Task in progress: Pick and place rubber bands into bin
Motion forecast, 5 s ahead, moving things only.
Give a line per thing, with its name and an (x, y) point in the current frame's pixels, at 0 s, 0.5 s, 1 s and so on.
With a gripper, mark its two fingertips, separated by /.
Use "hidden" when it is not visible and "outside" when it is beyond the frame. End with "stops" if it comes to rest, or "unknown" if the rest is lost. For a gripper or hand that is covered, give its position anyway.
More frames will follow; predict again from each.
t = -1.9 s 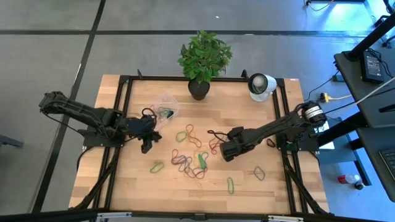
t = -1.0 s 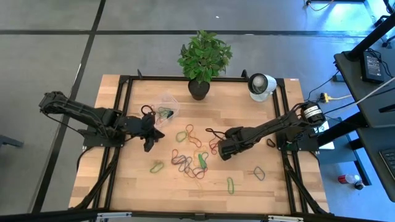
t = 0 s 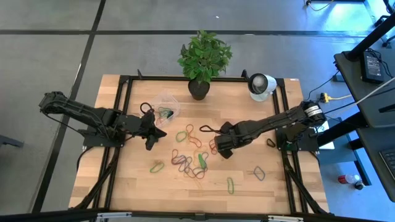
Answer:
robot's left gripper: (167, 134)/(167, 135) (167, 135)/(167, 135) (167, 135)/(167, 135) (167, 135)/(167, 135) (167, 134)/(167, 134) (167, 134)/(167, 135) (167, 135)/(167, 135) (169, 132)/(169, 132) (178, 126)/(178, 133) (181, 118)/(181, 128) (181, 118)/(181, 127)
robot's right gripper: (233, 141)/(233, 141) (223, 144)/(224, 143) (221, 143)/(223, 142) (219, 142)/(221, 140) (217, 153)/(219, 150) (218, 153)/(219, 151) (218, 151)/(218, 151) (214, 144)/(214, 144) (187, 124)/(187, 124) (179, 120)/(179, 120) (178, 121)/(178, 121)

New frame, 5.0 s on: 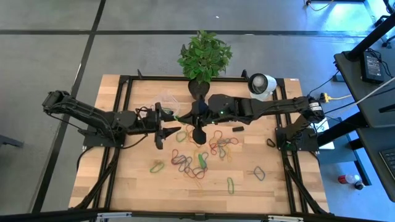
green rubber band: (177, 118) (177, 124) (175, 123) (175, 121) (180, 120) (167, 116) (161, 113) hidden hidden hidden (163, 113)
robot's left gripper: (181, 118)/(181, 127) (182, 124)/(182, 125) (182, 123)/(182, 128) (182, 124)/(182, 125) (181, 122)/(181, 122) (170, 109)/(170, 109) (159, 114)/(159, 114) (161, 109)/(164, 111) (167, 110)/(167, 110) (167, 130)/(167, 130) (160, 139)/(160, 139)
robot's right gripper: (178, 121)/(178, 121) (177, 124)/(177, 124) (174, 122)/(174, 122) (174, 120)/(174, 120) (181, 123)/(182, 120) (201, 136)/(204, 132) (210, 149)/(213, 145) (211, 150)/(213, 146) (229, 152)/(229, 152) (238, 147)/(238, 147) (237, 144)/(237, 143)

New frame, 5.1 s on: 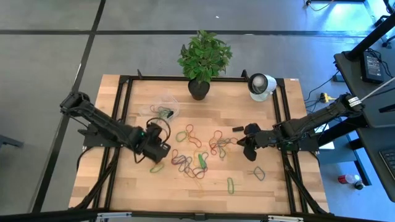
black rubber band: hidden (157, 137) (157, 137) hidden hidden hidden hidden hidden hidden hidden (160, 120)
robot's left gripper: (160, 140)/(160, 140) (156, 148)/(159, 149) (153, 142)/(161, 143) (155, 139)/(159, 140) (161, 150)/(161, 150) (160, 120)/(160, 120) (164, 109)/(164, 109) (159, 115)/(161, 116) (157, 114)/(162, 116) (169, 126)/(170, 126) (182, 149)/(182, 149)
robot's right gripper: (237, 144)/(237, 143) (237, 144)/(237, 143) (237, 144)/(237, 143) (237, 146)/(237, 145) (236, 146)/(237, 145) (236, 146)/(236, 145) (235, 146)/(235, 145) (235, 146)/(235, 145) (235, 146)/(235, 145) (234, 146)/(234, 145) (229, 142)/(229, 142)

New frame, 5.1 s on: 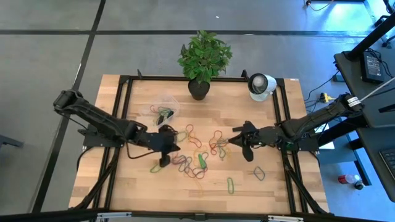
red rubber band: (215, 142) (215, 142) (215, 142) (215, 140) (215, 138) (212, 131) (201, 125) (197, 125) (197, 128) (194, 129) (179, 120)
robot's left gripper: (180, 149)/(180, 149) (163, 134)/(163, 135) (160, 132)/(160, 132) (160, 129)/(160, 129) (161, 121)/(161, 122) (168, 120)/(169, 128) (181, 119)/(182, 129) (195, 120)/(195, 130) (198, 126)/(199, 130) (195, 126)/(195, 126) (178, 115)/(178, 115)
robot's right gripper: (228, 142)/(228, 142) (215, 131)/(215, 131) (218, 133)/(221, 131) (220, 135)/(223, 133) (216, 124)/(217, 124) (210, 116)/(210, 116) (195, 115)/(195, 115) (193, 116)/(193, 116) (193, 121)/(193, 121) (195, 123)/(196, 121) (199, 125)/(201, 122)

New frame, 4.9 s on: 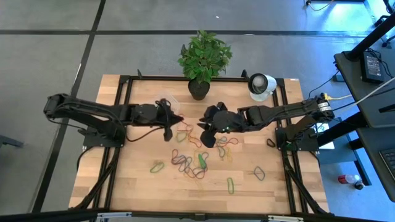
red rubber band: (183, 121) (167, 112) stops
robot's left gripper: (183, 119)/(183, 119) (166, 103)/(166, 103) (163, 101)/(163, 101) (164, 108)/(165, 109) (163, 104)/(167, 108) (159, 101)/(163, 105) (166, 119)/(166, 120) (170, 135)/(170, 135) (169, 138)/(169, 138) (185, 141)/(185, 141) (190, 133)/(191, 136)
robot's right gripper: (198, 125)/(200, 121) (202, 130)/(204, 126) (203, 137)/(205, 133) (203, 138)/(205, 134) (204, 137)/(206, 134) (219, 135)/(221, 131) (230, 145)/(231, 145) (229, 144)/(229, 143) (220, 142)/(221, 142) (234, 153)/(235, 153) (244, 154)/(244, 153)

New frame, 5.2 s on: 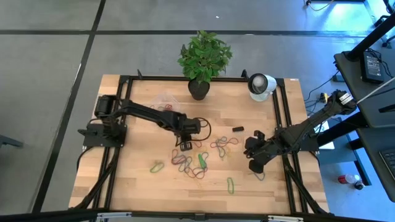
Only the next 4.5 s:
robot's left gripper: (189, 134)/(189, 138) (187, 138)/(187, 140) (188, 135)/(188, 135) (175, 110)/(175, 110) (158, 109)/(159, 109) (157, 112)/(159, 114) (163, 105)/(166, 109) (166, 122)/(167, 123) (169, 134)/(169, 134) (168, 132)/(168, 132)
robot's right gripper: (244, 154)/(244, 154) (244, 153)/(244, 153) (241, 150)/(242, 150) (238, 145)/(238, 144) (232, 142)/(233, 141) (231, 142)/(231, 142) (231, 142)/(231, 142) (231, 140)/(231, 139) (224, 131)/(224, 130) (215, 134)/(215, 134)

